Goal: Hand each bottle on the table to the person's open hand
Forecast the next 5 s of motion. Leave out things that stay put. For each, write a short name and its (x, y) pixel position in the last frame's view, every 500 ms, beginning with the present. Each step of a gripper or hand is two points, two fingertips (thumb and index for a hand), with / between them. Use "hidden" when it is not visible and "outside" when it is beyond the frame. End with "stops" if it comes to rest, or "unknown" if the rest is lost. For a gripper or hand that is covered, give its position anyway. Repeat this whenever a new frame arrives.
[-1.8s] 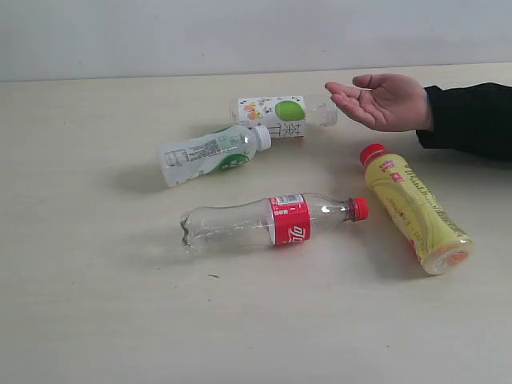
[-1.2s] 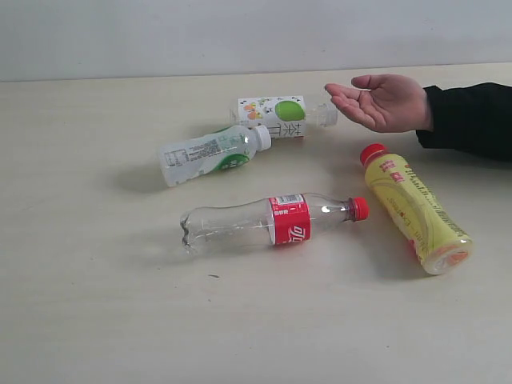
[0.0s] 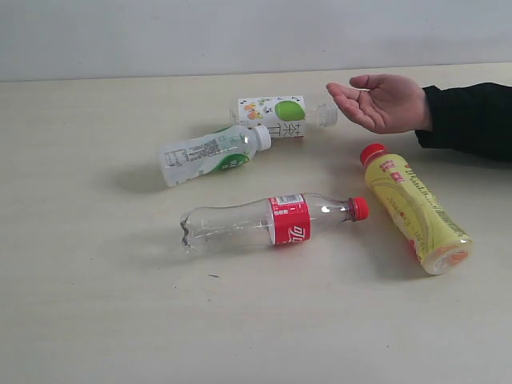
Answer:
clear cola bottle with red label: (270, 222) (270, 222) (270, 222) (270, 222) (270, 222) (270, 220) (260, 219) (326, 181) (412, 84) (407, 50) (367, 70)
robot's left gripper: outside outside (118, 190)/(145, 212) (225, 180)/(251, 248) (227, 188)/(244, 255) (225, 200)/(240, 266) (223, 219)/(231, 249) (258, 220)/(283, 251) (443, 73)/(495, 54) (389, 104)/(415, 80) (368, 96)/(391, 72)

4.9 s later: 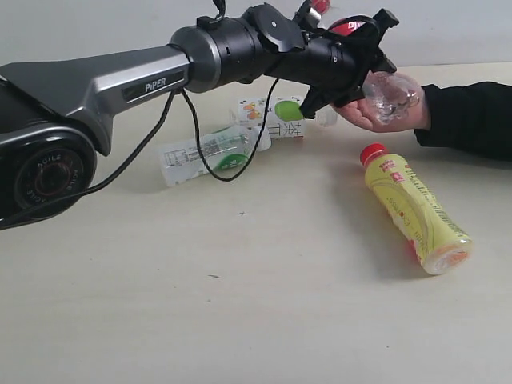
clear cola bottle with red label: (366, 69) (369, 75) (372, 81) (374, 86) hidden hidden hidden hidden hidden hidden hidden
person's hand: (352, 79)/(327, 90) (353, 79)/(330, 91) (355, 79)/(332, 92) (356, 78)/(334, 93) outside outside outside outside (379, 61)/(357, 82) (375, 66)/(351, 89) (370, 74)/(342, 98)
robot's left gripper: (370, 94)/(393, 69) (365, 112)/(386, 89) (362, 118)/(394, 79) (360, 125)/(400, 80) (366, 118)/(416, 77) (373, 95)/(439, 56) (436, 34)/(465, 24) outside (245, 79)/(245, 80) (154, 59)/(154, 60) (186, 112)/(187, 114)

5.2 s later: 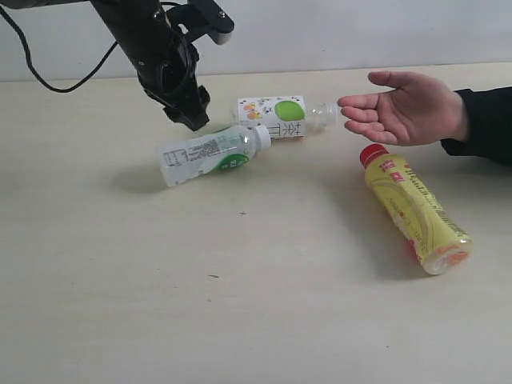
white bottle with green label: (213, 154) (213, 154) (213, 154) (213, 154) (210, 157) (198, 176) (328, 112) (431, 55) (422, 42) (395, 77) (388, 89)
person's hand: (369, 77)/(338, 102) (368, 77)/(338, 102) (368, 77)/(338, 102) (367, 77)/(338, 102) (366, 76)/(339, 102) (366, 77)/(340, 102) (368, 76)/(340, 99) (370, 75)/(340, 97) (373, 72)/(339, 96) (377, 72)/(343, 98) (384, 72)/(345, 101)
robot's left gripper: (181, 99)/(200, 129) (182, 117)/(212, 163) (184, 134)/(211, 180) (184, 145)/(210, 190) (187, 156)/(202, 184) (175, 179)/(191, 206) (247, 160)/(280, 182) (432, 53)/(496, 22) (399, 59)/(451, 29) (375, 119)/(415, 93) (375, 130)/(407, 97)

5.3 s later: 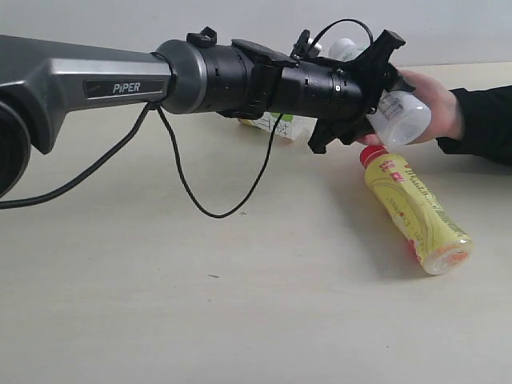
white bottle with green label: (383, 96) (393, 102) (402, 90) hidden hidden hidden hidden hidden hidden hidden hidden
person's hand: (388, 72)/(346, 102) (388, 74)/(352, 104) (400, 67)/(365, 93) outside outside outside outside outside (372, 64)/(334, 101) (372, 64)/(330, 104) (372, 63)/(333, 100)
robot's left gripper: (379, 128)/(409, 91) (374, 135)/(416, 81) (381, 140)/(427, 84) (415, 100)/(479, 36) (426, 66)/(478, 43) (389, 99)/(390, 99) (291, 119)/(292, 119) (99, 167)/(99, 168) (27, 229)/(27, 230) stops

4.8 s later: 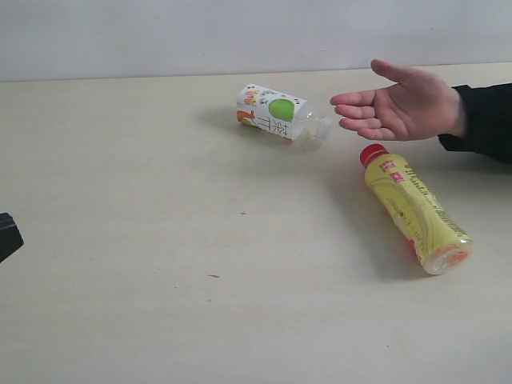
yellow bottle with red cap: (416, 210) (416, 210) (416, 210) (416, 210) (416, 210) (416, 210) (416, 210) (415, 211) (411, 198) (403, 164) (394, 130)
person's hand: (372, 63)/(331, 101) (373, 62)/(335, 98) (373, 61)/(336, 95) (373, 60)/(336, 91) (372, 59)/(335, 88) (371, 59)/(333, 88) (370, 60)/(333, 88) (370, 60)/(334, 88) (369, 63)/(333, 92) (369, 71)/(331, 102) (368, 78)/(328, 111)
robot's right gripper: outside outside outside (466, 174)/(467, 174) (406, 223)/(460, 200) (387, 202)/(440, 181) (379, 200)/(431, 180) (379, 217)/(429, 198) (385, 221)/(427, 207) (389, 232)/(435, 223) (360, 148)/(403, 139)

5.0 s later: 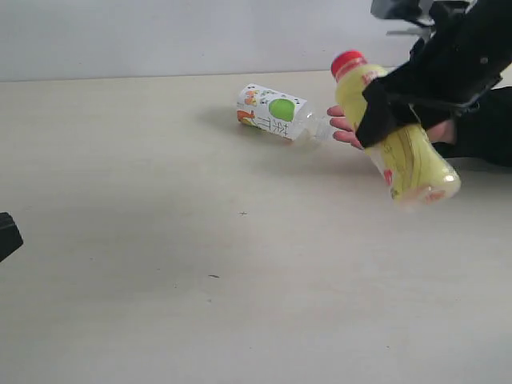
yellow bottle with red cap: (394, 130) (407, 56) (390, 90) (388, 93) (417, 114) hidden hidden hidden hidden hidden hidden
person's hand: (368, 78)/(328, 111) (369, 67)/(334, 98) (376, 66)/(339, 89) (379, 67)/(342, 92) (421, 87)/(369, 118) outside outside (363, 133)/(335, 161) (358, 130)/(329, 147) (362, 117)/(333, 127) (357, 129)/(329, 141)
robot's right gripper: (360, 148)/(403, 139) (375, 64)/(423, 53) (361, 101)/(405, 91) (359, 102)/(408, 90) (366, 66)/(419, 54) (347, 37)/(397, 26) (344, 36)/(387, 20) (294, 66)/(325, 40) (262, 112)/(288, 81) (265, 121)/(289, 86) (265, 127)/(289, 92)

